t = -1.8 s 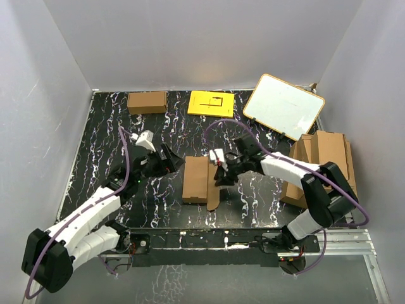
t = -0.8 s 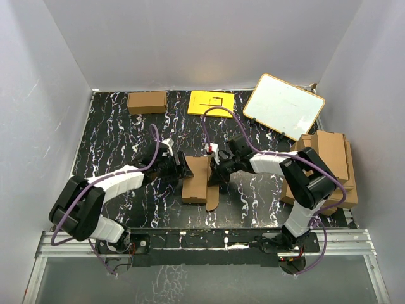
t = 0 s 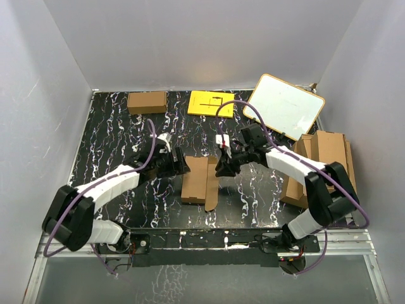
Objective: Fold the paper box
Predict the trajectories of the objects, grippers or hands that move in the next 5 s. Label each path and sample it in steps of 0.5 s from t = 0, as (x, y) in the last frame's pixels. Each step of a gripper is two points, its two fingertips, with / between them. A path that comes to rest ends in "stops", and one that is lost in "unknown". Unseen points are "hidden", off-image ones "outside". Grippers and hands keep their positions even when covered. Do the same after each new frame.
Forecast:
robot's left gripper: (174, 173)/(190, 170) (172, 176)/(186, 173) (177, 174)/(190, 170) (179, 179)/(191, 176) (174, 168)/(187, 166) (176, 177)/(188, 174) (178, 181)/(190, 178) (176, 169)/(190, 165) (181, 171)/(193, 169) (173, 164)/(187, 161) (168, 179)/(180, 175)
robot's right gripper: (215, 176)/(215, 171) (219, 186)/(217, 179) (212, 186)/(212, 184) (204, 188)/(204, 187) (209, 183)/(209, 180) (205, 188)/(205, 187) (204, 188)/(204, 188) (209, 173)/(210, 172) (204, 172)/(204, 171) (209, 169)/(209, 167) (215, 208)/(209, 193)

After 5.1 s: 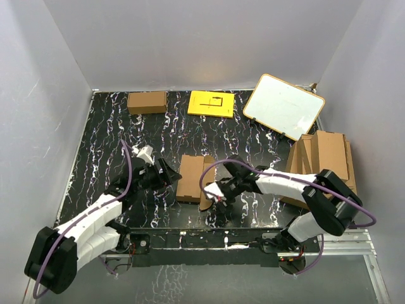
brown cardboard box: (196, 181) (196, 179) (194, 176) (194, 172) (195, 173) (195, 173) (196, 174) (195, 172) stops
robot's left gripper: (169, 180)/(181, 176) (173, 183)/(183, 178) (173, 185)/(182, 180) (172, 186)/(182, 181) (171, 178)/(183, 174) (175, 166)/(187, 163) (173, 172)/(185, 169) (174, 176)/(185, 172) stops
robot's right gripper: (214, 213)/(206, 199) (207, 211)/(202, 201) (206, 204)/(204, 199) (209, 195)/(208, 192) (209, 195)/(208, 193) (210, 198)/(209, 194) (209, 200)/(207, 193) (207, 198)/(205, 195) (207, 193)/(207, 191) (207, 190)/(207, 189) (206, 189)/(206, 188)

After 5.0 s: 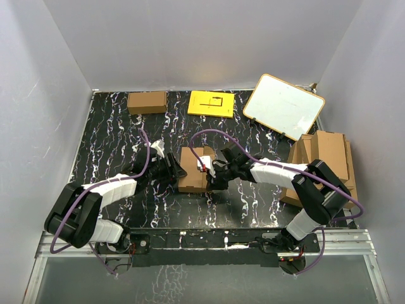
brown cardboard box: (196, 170) (195, 170) (195, 170) (195, 170) (195, 170) (195, 171) (201, 177) stops
robot's left gripper: (176, 177)/(186, 173) (177, 177)/(186, 173) (175, 178)/(186, 174) (171, 173)/(179, 171) (173, 192)/(175, 191) (177, 193)/(179, 192) (173, 191)/(177, 189) (174, 175)/(179, 174) (181, 149)/(187, 148) (174, 154)/(181, 153) (186, 177)/(192, 174)
robot's right gripper: (206, 189)/(206, 188) (203, 188)/(203, 187) (206, 190)/(206, 184) (216, 166)/(216, 164) (201, 140)/(202, 139) (199, 148)/(199, 147) (209, 156)/(209, 155) (224, 174)/(224, 174) (220, 188)/(219, 185) (224, 185)/(223, 178) (218, 173)/(218, 166)

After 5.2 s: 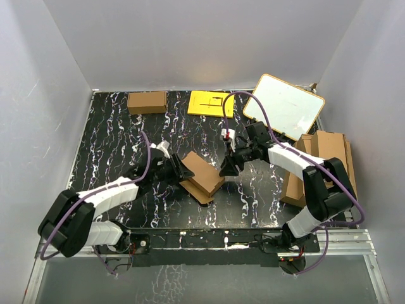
robot's left gripper: (188, 177)/(194, 174) (188, 174)/(195, 171) (187, 166)/(194, 164) (193, 184)/(200, 191) (202, 195)/(207, 208) (204, 191)/(209, 202) (206, 194)/(209, 201) (206, 195)/(207, 197) stops
robot's right gripper: (218, 174)/(220, 168) (218, 175)/(220, 170) (220, 177)/(221, 171) (226, 187)/(222, 170) (226, 194)/(221, 177) (225, 190)/(220, 175) (225, 190)/(220, 175) (223, 190)/(219, 175) (219, 182)/(218, 169) (217, 174)/(220, 167) (217, 172)/(221, 167)

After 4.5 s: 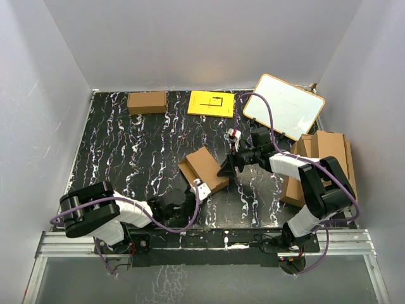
robot's left gripper: (207, 195)/(207, 195) (206, 194)/(207, 195) (205, 194)/(206, 195) (205, 193)/(205, 194) (204, 194)/(204, 194) (203, 193)/(204, 194) (203, 193)/(204, 194) (204, 192)/(205, 193) (206, 189)/(208, 191) (201, 182)/(211, 189) (191, 191)/(204, 193)

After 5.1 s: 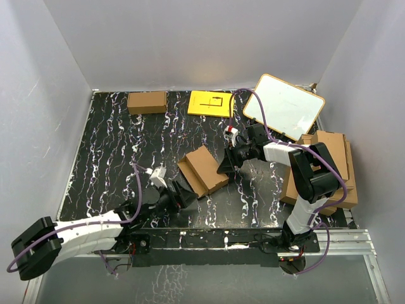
robot's left gripper: (186, 195)/(198, 194) (189, 201)/(198, 199) (196, 200)/(202, 198) (200, 198)/(203, 198) (201, 197)/(203, 197) (205, 193)/(208, 192) (187, 183)/(199, 181) (173, 174)/(184, 166) (176, 169)/(186, 161) (181, 166)/(188, 160) (183, 165)/(189, 159)
robot's right gripper: (217, 171)/(220, 168) (217, 171)/(220, 167) (217, 171)/(220, 168) (217, 172)/(220, 168) (216, 172)/(219, 168) (216, 171)/(219, 168) (216, 172)/(220, 167) (216, 164)/(220, 157) (208, 157)/(213, 155) (207, 157)/(211, 156) (205, 159)/(208, 158)

